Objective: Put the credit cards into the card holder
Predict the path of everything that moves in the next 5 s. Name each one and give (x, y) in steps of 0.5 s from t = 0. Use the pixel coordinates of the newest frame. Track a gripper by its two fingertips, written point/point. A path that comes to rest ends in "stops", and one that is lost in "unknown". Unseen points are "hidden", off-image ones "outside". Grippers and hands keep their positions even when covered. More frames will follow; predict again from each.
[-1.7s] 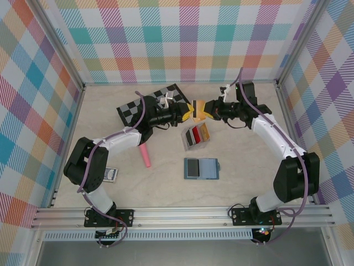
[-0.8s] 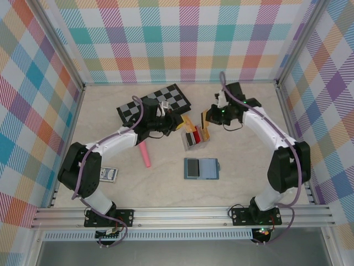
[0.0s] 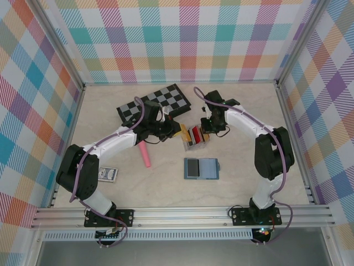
orange credit card: (185, 133) (190, 132) (195, 130) (203, 141) (212, 154) (215, 167) (211, 163) (203, 162) stops
robot's left gripper: (182, 130)/(182, 130) (188, 128)/(188, 128) (193, 128)/(193, 128) (195, 126)/(196, 125) (183, 142)/(191, 137) (191, 162)/(196, 161) (190, 166)/(193, 165) (189, 164)/(194, 164) (192, 162)/(198, 160) (191, 165)/(198, 163) (191, 165)/(197, 163)
robot's right gripper: (205, 132)/(207, 131) (207, 126)/(214, 127) (198, 130)/(203, 134) (200, 129)/(200, 130) (213, 147)/(214, 147) (216, 166)/(216, 166) (210, 164)/(211, 164) (205, 162)/(205, 162) stops

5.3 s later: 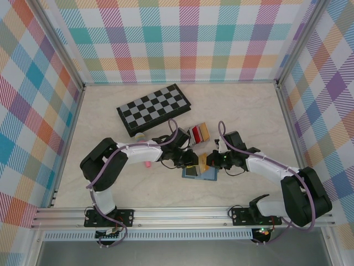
orange credit card: (204, 163) (205, 163) (205, 160) (204, 160) (202, 163) (200, 165) (198, 165) (198, 165) (195, 166) (193, 167) (192, 168)
robot's left gripper: (195, 165)/(198, 165) (195, 164)/(195, 164) (185, 165)/(187, 165) (175, 167)/(183, 166) (176, 167)/(185, 166) (177, 168)/(182, 167) stops
robot's right gripper: (206, 163)/(206, 163) (208, 163)/(208, 163) (208, 161)/(208, 161) (203, 164)/(204, 164) (200, 166)/(200, 166) (202, 165)/(202, 165) (199, 165)/(199, 165) (200, 166)/(200, 166) (198, 166)/(198, 166) (194, 168)/(195, 168) (195, 168)/(200, 169)

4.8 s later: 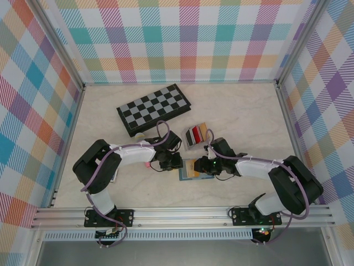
black credit card: (189, 138) (189, 138) (189, 138) (189, 138) (189, 138) (189, 138) (190, 138) (192, 137) (194, 137) (196, 136) (200, 134)
clear plastic box of cards: (196, 137) (196, 137) (196, 137) (196, 137) (196, 137) (196, 137) (197, 137) (199, 136) (200, 135) (203, 134) (205, 134)
robot's left gripper: (178, 168)/(181, 168) (179, 168)/(181, 168) (178, 168)/(181, 167) (176, 161)/(181, 159) (162, 149)/(168, 146) (158, 150)/(164, 146) (158, 150)/(164, 146) (158, 150)/(164, 146) (158, 150)/(164, 146) (158, 150)/(164, 146) (162, 149)/(168, 145)
robot's right gripper: (194, 169)/(198, 170) (195, 169)/(196, 169) (191, 169)/(194, 169) (196, 141)/(208, 141) (188, 136)/(198, 134) (188, 137)/(196, 134) (192, 135)/(197, 132) (193, 134)/(197, 132) (194, 133)/(197, 131) (195, 130)/(197, 130) (196, 127)/(196, 127)

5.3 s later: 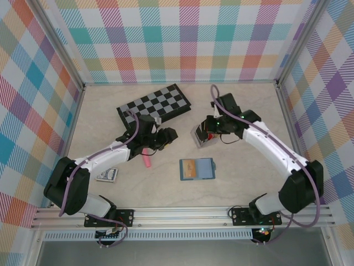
black credit card: (202, 132) (202, 131) (199, 131) (197, 134) (196, 142) (193, 168) (194, 168) (196, 167) (198, 168) (202, 167) (206, 167)
robot's left gripper: (171, 141)/(177, 136) (184, 135)/(188, 129) (191, 134)/(194, 128) (194, 131)/(194, 130) (191, 140)/(191, 140) (190, 165)/(190, 165) (191, 165)/(191, 165) (193, 164)/(193, 164) (194, 165)/(194, 165) (198, 164)/(198, 164) (202, 164)/(203, 164)
robot's right gripper: (206, 127)/(206, 127) (207, 131)/(207, 131) (204, 127)/(204, 127) (203, 130)/(203, 130) (207, 141)/(215, 147) (206, 162)/(218, 165) (208, 166)/(217, 168) (211, 167)/(217, 168) stops

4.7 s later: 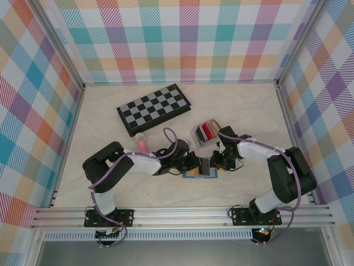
robot's left gripper: (200, 164)/(200, 164) (202, 164)/(204, 163) (194, 163)/(205, 161) (179, 160)/(190, 156) (181, 164)/(191, 161) (186, 162)/(194, 159) (200, 161)/(207, 158) (199, 162)/(207, 159) (199, 162)/(207, 159) (200, 162)/(207, 159) (189, 158)/(198, 157)
robot's right gripper: (211, 167)/(217, 168) (211, 167)/(217, 168) (213, 163)/(222, 165) (215, 167)/(219, 168) (214, 167)/(216, 168) (213, 167)/(216, 168) (215, 164)/(219, 165) stops

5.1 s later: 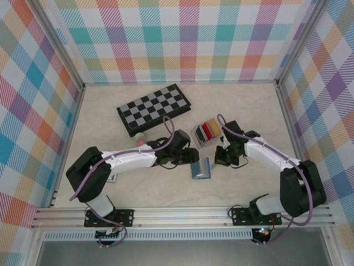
robot's left gripper: (187, 159)/(197, 158) (186, 167)/(192, 166) (191, 166)/(198, 165) (193, 166)/(200, 165) (194, 166)/(200, 165) (195, 166)/(201, 166) (197, 166)/(201, 166) (198, 166)/(201, 166) (178, 151)/(191, 150) (94, 145)/(114, 136) (102, 140)/(121, 135)
robot's right gripper: (217, 163)/(217, 163) (216, 163)/(216, 163) (212, 161)/(212, 161) (209, 163)/(209, 163) (207, 164)/(207, 164) (205, 165)/(206, 165) (205, 165)/(205, 165) (205, 166)/(205, 166) (212, 139)/(229, 143) (242, 137)/(261, 140) (234, 130)/(252, 130)

